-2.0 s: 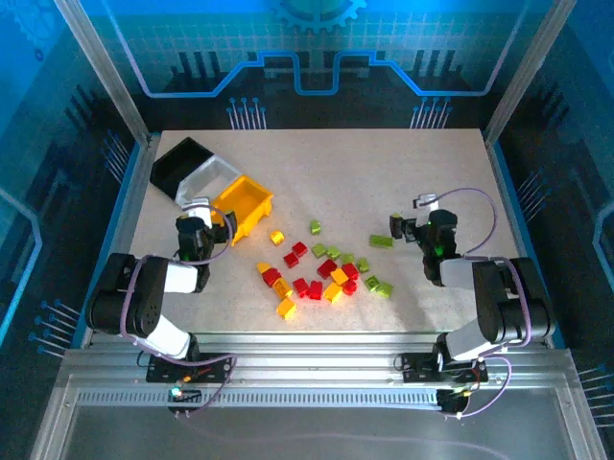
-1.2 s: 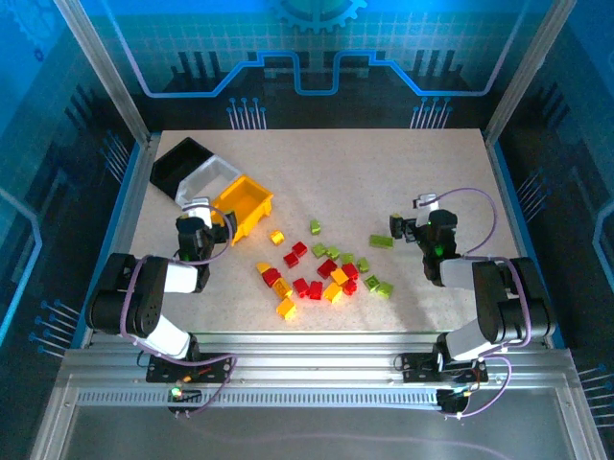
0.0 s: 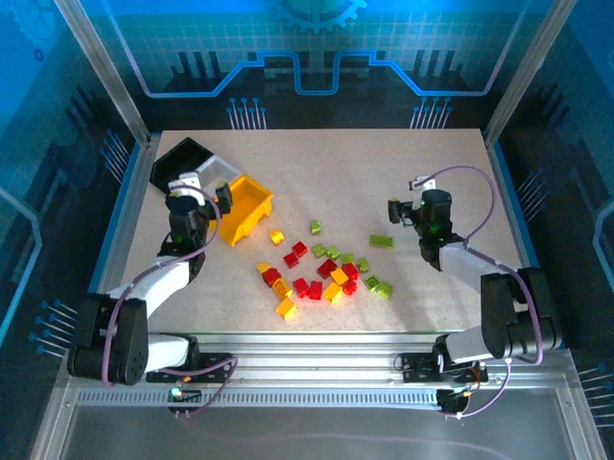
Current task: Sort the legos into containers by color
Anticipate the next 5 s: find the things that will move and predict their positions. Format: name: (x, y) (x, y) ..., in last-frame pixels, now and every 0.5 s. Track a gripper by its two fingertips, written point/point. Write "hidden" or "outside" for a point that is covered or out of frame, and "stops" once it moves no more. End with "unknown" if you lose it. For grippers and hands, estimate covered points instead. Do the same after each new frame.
black container: (182, 168) (182, 168) (182, 168) (183, 169) (183, 171) (195, 180) (195, 180) (203, 180) (211, 179) (220, 178) (241, 190)
white container: (209, 187) (209, 187) (209, 187) (210, 187) (211, 189) (228, 195) (228, 195) (238, 191) (248, 187) (258, 183) (281, 192)
yellow container: (239, 209) (239, 209) (239, 209) (240, 209) (243, 210) (266, 212) (266, 212) (277, 204) (287, 196) (298, 188) (323, 194)
small yellow lego brick: (277, 238) (277, 238) (277, 238) (277, 238) (277, 238) (282, 241) (282, 241) (285, 242) (288, 243) stops
robot's left gripper: (185, 190)/(219, 184) (175, 193)/(193, 170) (215, 161)/(236, 147) (248, 195)/(272, 194) (263, 202)/(285, 202) (312, 183)/(333, 180) (245, 181)/(274, 166) (236, 197)/(265, 182) (234, 195)/(263, 180) (234, 196)/(263, 181) (238, 199)/(267, 184)
robot's right gripper: (397, 201)/(430, 197) (418, 189)/(447, 205) (388, 194)/(416, 206) (381, 202)/(410, 213) (382, 204)/(411, 215) (363, 207)/(390, 215) (298, 201)/(324, 210) (277, 204)/(294, 211) (282, 201)/(286, 202) (313, 183)/(316, 184) (357, 178)/(360, 179)

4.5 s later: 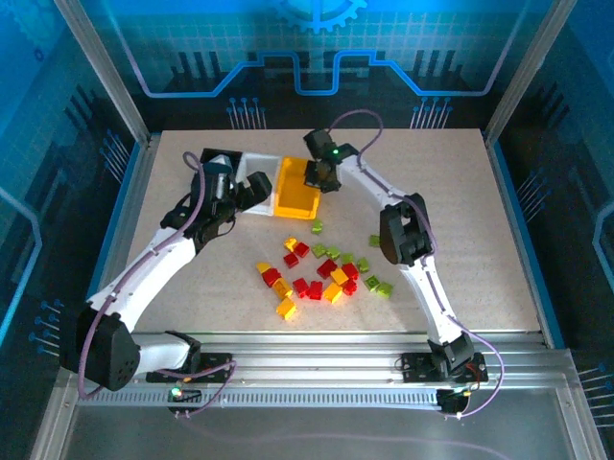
black container: (220, 178) (241, 190) (262, 201) (274, 200) stops
white container: (258, 183) (281, 192) (304, 201) (317, 199) stops
yellow container: (298, 188) (323, 194) (348, 201) (362, 198) stops
green lego brick: (317, 227) (317, 233) (318, 239) stops
robot's left gripper: (234, 196)/(263, 182) (238, 199)/(267, 185) (241, 203)/(271, 190) (242, 206)/(271, 193) (242, 208)/(271, 195) (242, 208)/(272, 195) (251, 223)/(279, 211) (253, 231)/(280, 218) stops
robot's right gripper: (314, 183)/(317, 184) (358, 178)/(361, 179) (375, 202)/(379, 203) (373, 184)/(377, 185) (374, 193)/(377, 194) (368, 193)/(389, 197) (371, 230)/(392, 236) (380, 281)/(401, 285) (384, 287)/(400, 289) (386, 289)/(397, 291) (370, 208)/(380, 210)

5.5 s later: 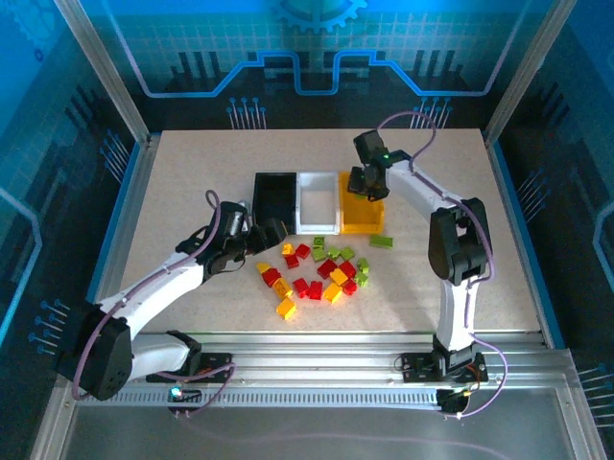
yellow curved lego brick: (263, 268) (263, 268) hidden hidden hidden hidden (272, 208) hidden (268, 212) stops
red lego brick: (272, 277) (272, 277) (272, 277) (270, 278) (268, 280) (267, 282) (267, 282) (267, 282) (267, 282) (263, 285) (260, 288)
robot's left gripper: (254, 244)/(281, 231) (254, 253)/(277, 244) (254, 267)/(277, 260) (253, 272)/(269, 267) (255, 268)/(265, 264) (262, 192)/(271, 188) (261, 192)/(281, 185) (258, 204)/(290, 194) (245, 279)/(269, 269) (258, 284)/(276, 277) (254, 279)/(265, 276)
robot's right gripper: (355, 187)/(368, 190) (350, 193)/(367, 196) (356, 218)/(374, 221) (365, 218)/(383, 222) (367, 218)/(384, 221) (367, 220)/(385, 224) (360, 228)/(378, 231) (336, 258)/(353, 256) (330, 260)/(347, 257) (338, 262)/(355, 259) (342, 260)/(360, 258)

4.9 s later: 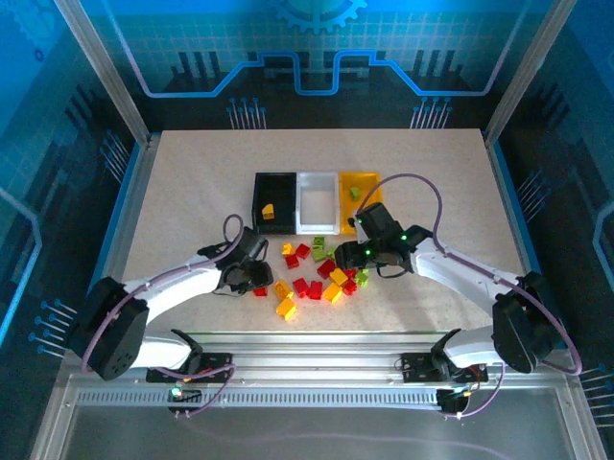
red lego brick: (260, 288) hidden hidden (276, 262) hidden hidden (324, 212) stops
robot's left gripper: (253, 283)/(266, 279) (257, 259)/(277, 255) (262, 265)/(287, 262) (266, 255)/(281, 254) (267, 257)/(277, 256) (289, 213)/(297, 212) (314, 202)/(324, 201) (317, 195)/(349, 193) (280, 239)/(312, 235) (252, 251)/(283, 243) (241, 251)/(269, 241)
robot's right gripper: (340, 259)/(357, 257) (349, 257)/(367, 256) (351, 258)/(369, 257) (353, 257)/(371, 257) (353, 257)/(371, 257) (359, 253)/(377, 255) (367, 256)/(385, 258) (375, 257)/(396, 262) (359, 258)/(375, 261) (361, 260)/(367, 261) (358, 208)/(364, 208)

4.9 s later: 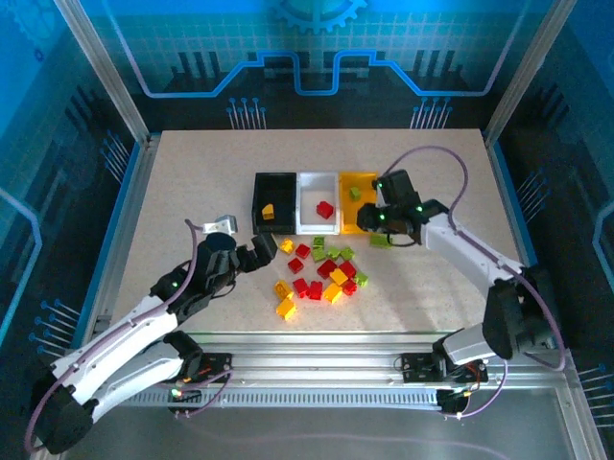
yellow square lego brick: (286, 309) (286, 309) (286, 309) (286, 309) hidden hidden hidden hidden (279, 201) stops
robot's left gripper: (242, 249)/(270, 239) (239, 261)/(267, 251) (242, 265)/(272, 255) (266, 283)/(293, 283) (271, 307)/(295, 315) (276, 306)/(289, 310) (263, 264)/(274, 264) (271, 200)/(281, 197) (269, 196)/(291, 190) (278, 216)/(310, 211) (266, 242)/(298, 237)
robot's right gripper: (362, 219)/(368, 220) (354, 197)/(363, 199) (351, 187)/(370, 191) (356, 225)/(375, 228) (359, 230)/(379, 232) (360, 228)/(380, 231) (362, 228)/(381, 232) (364, 230)/(384, 234) (361, 238)/(380, 241) (340, 258)/(359, 257) (342, 264)/(360, 261)

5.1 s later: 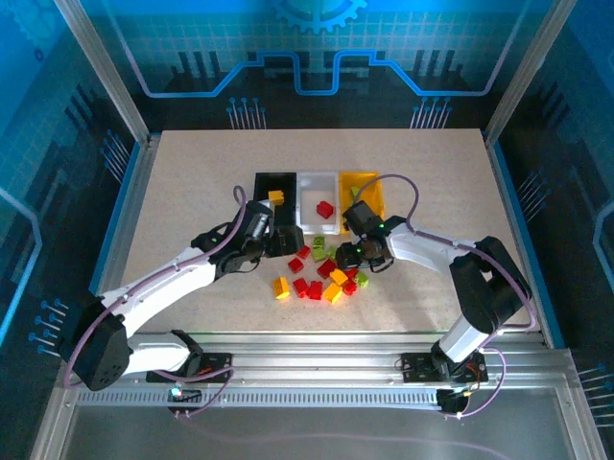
red lego brick: (349, 270) (366, 272) (367, 273) (352, 238) (321, 205) (315, 214) (312, 219) stops
green lego brick: (361, 279) (367, 286) stops
robot's left gripper: (266, 242)/(298, 238) (264, 243)/(295, 238) (261, 249)/(292, 244) (251, 260)/(283, 254) (248, 271)/(278, 265) (261, 282)/(288, 279) (268, 292)/(288, 290) (270, 287)/(281, 286) (267, 209)/(278, 206) (268, 198)/(287, 193) (271, 195)/(302, 186)
robot's right gripper: (344, 263)/(361, 261) (356, 259)/(377, 257) (362, 266)/(372, 265) (348, 230)/(357, 229) (315, 198)/(324, 197) (310, 196)/(328, 195) (321, 208)/(341, 207) (328, 213)/(348, 212) (339, 227)/(359, 227) (349, 241)/(369, 240) (352, 264)/(372, 263)

